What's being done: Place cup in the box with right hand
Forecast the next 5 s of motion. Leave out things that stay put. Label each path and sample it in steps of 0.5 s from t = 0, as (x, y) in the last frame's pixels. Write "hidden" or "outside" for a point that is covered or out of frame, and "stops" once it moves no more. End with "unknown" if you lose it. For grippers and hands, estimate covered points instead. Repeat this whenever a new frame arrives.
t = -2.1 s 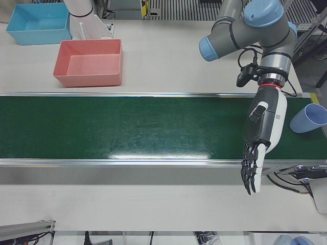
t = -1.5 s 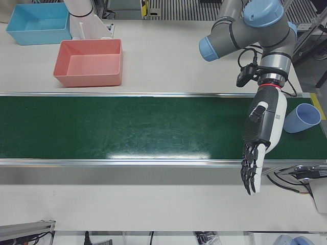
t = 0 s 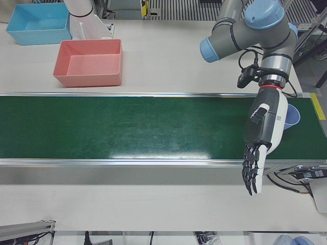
blue plastic cup: (283, 118) (276, 118) (269, 118) (262, 118) (256, 118) (249, 118) (243, 118) (236, 117) (230, 117) (224, 117) (217, 117)

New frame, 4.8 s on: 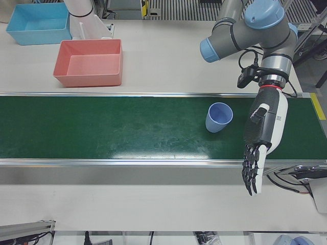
blue plastic cup: (219, 117) (212, 117) (206, 117) (199, 117) (192, 117) (186, 117) (179, 117) (172, 116) (165, 116) (158, 116) (151, 116)

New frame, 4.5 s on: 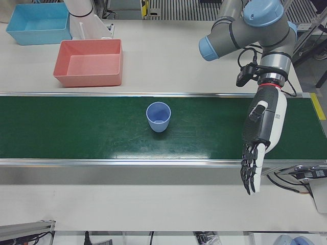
blue plastic cup: (158, 116) (151, 116) (144, 116) (137, 116) (130, 116) (124, 116) (117, 116) (110, 116) (103, 116) (96, 116) (89, 116)

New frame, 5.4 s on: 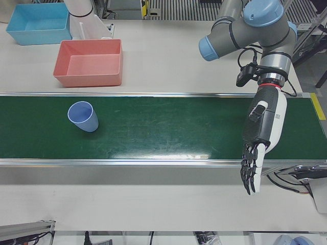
blue plastic cup: (83, 116) (76, 116) (69, 116) (63, 116) (56, 116) (50, 116) (43, 116) (36, 116) (30, 116) (23, 116) (17, 116)

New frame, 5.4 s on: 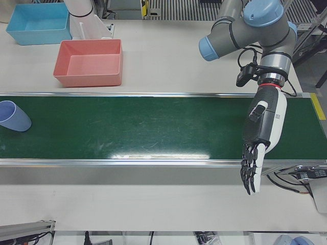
blue plastic cup: (11, 116) (7, 116) (3, 116) (0, 116) (0, 117) hidden hidden hidden hidden hidden hidden

